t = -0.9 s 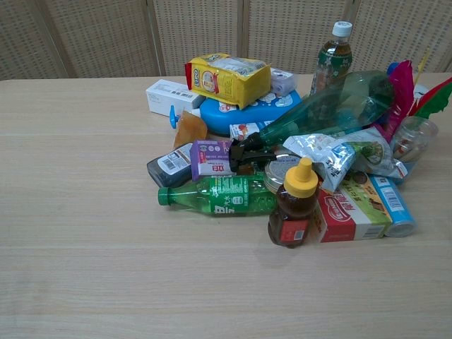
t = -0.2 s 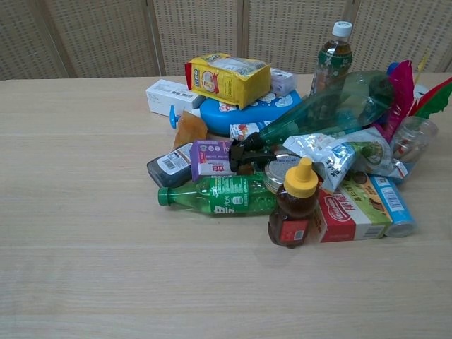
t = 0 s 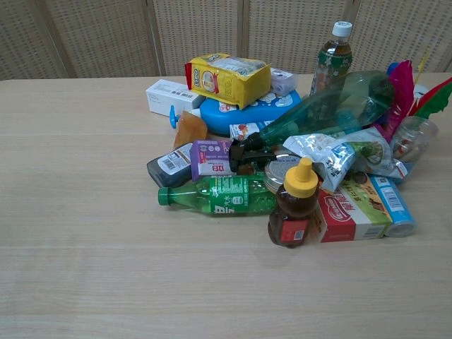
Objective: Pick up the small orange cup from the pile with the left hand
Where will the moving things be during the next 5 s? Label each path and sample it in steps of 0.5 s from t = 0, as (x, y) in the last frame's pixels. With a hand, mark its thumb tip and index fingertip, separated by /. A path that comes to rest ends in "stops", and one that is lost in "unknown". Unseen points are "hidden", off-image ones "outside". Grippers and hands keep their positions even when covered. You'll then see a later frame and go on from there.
small orange jelly cup: (190, 131) (190, 131) (190, 131) (190, 131) (158, 137) (151, 143) (148, 141) (149, 139) (147, 141) (134, 143) (100, 111)
five-fingered robot hand: outside (24, 147)/(67, 83) (136, 143)/(171, 95) (183, 151)/(213, 109) (105, 159)/(145, 114) (39, 164)/(84, 110) (90, 160)/(126, 108) (131, 162)/(158, 114) (149, 161)/(166, 122) (138, 153)/(150, 126) (103, 120)/(117, 92)

